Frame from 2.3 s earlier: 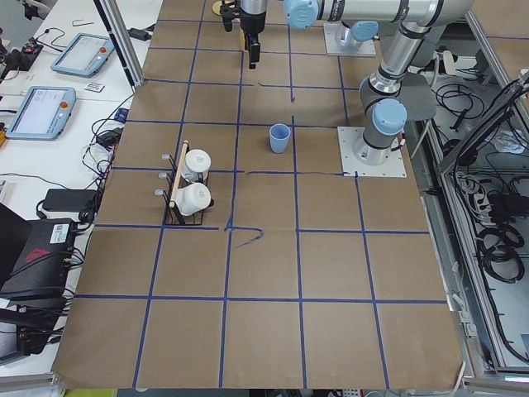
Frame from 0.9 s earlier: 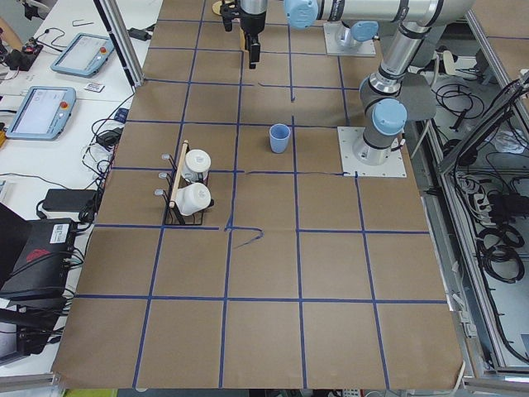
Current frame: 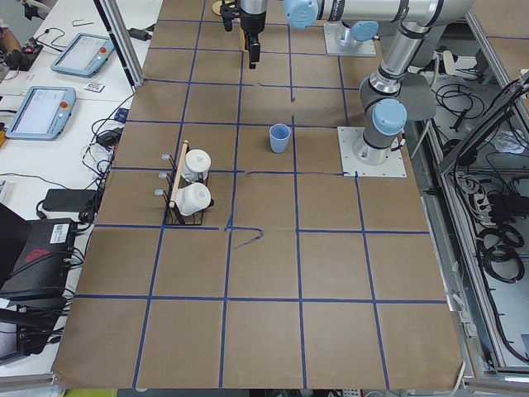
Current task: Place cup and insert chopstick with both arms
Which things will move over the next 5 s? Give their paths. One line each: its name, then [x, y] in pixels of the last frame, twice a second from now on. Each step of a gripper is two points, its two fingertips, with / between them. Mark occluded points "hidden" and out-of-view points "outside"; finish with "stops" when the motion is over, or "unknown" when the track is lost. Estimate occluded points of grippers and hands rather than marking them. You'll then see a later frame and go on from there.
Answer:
light blue cup: [279, 138] [279, 138] [279, 138] [279, 138] [279, 138] [279, 138] [279, 138] [279, 138] [279, 139] [279, 137] [274, 120]
right gripper: [252, 69]/[252, 64] [252, 69]/[252, 64] [253, 69]/[253, 64] [254, 72]/[254, 66] [258, 78]/[258, 73] [261, 85]/[261, 79] [270, 103]/[270, 97] [283, 129]/[283, 124] [282, 132]/[282, 127] [279, 128]/[279, 125] [274, 111]/[274, 108]
left gripper: outside outside outside outside outside outside outside [243, 8]/[243, 4] [238, 13]/[238, 9] [233, 18]/[233, 13] [232, 19]/[232, 15]

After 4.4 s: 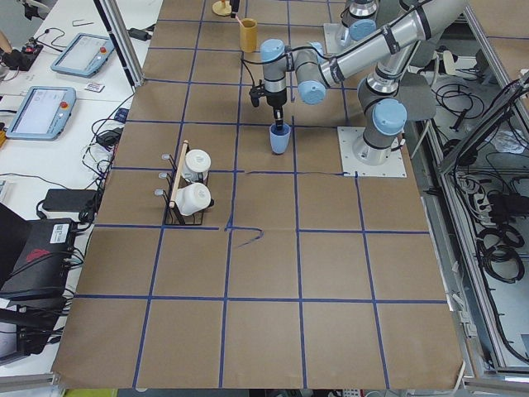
light blue cup: [279, 139] [275, 122] [275, 106] [279, 91] [283, 76] stops
pink chopstick: [244, 29] [244, 29] [244, 29] [244, 29] [244, 29] [244, 26] [244, 23] [245, 20] [245, 23] [245, 26] [254, 36]
right gripper: [279, 131]/[279, 127] [275, 113]/[275, 110] [274, 97]/[274, 94] [277, 83]/[275, 80] [279, 68]/[277, 65] [275, 66]/[275, 63] [271, 64]/[272, 61] [266, 63]/[269, 59] [261, 64]/[263, 59] [255, 64]/[257, 59] [253, 65]/[254, 60]
left gripper: [233, 17]/[233, 13] [232, 19]/[233, 14] [232, 18]/[232, 15] [232, 17]/[233, 14] [233, 16]/[233, 13] [235, 11]/[235, 9] [236, 7]/[236, 5] [237, 4]/[237, 1] [238, 8]/[238, 5] [239, 12]/[239, 9] [248, 20]/[248, 17]

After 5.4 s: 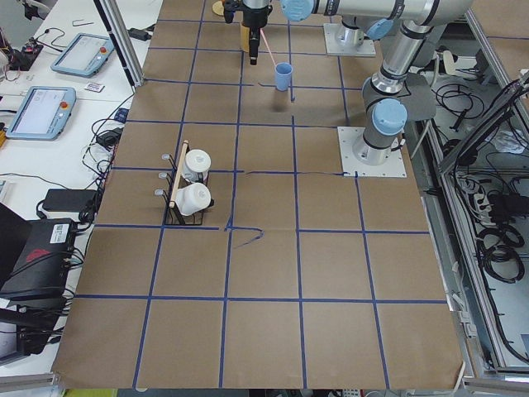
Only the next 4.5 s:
pink chopstick: [268, 48] [271, 56] [274, 64] [277, 71] stops
left gripper: [260, 30]/[260, 27] [263, 33]/[264, 30] [266, 37]/[267, 33] [269, 39]/[270, 34] [273, 33]/[274, 28] outside outside outside outside outside

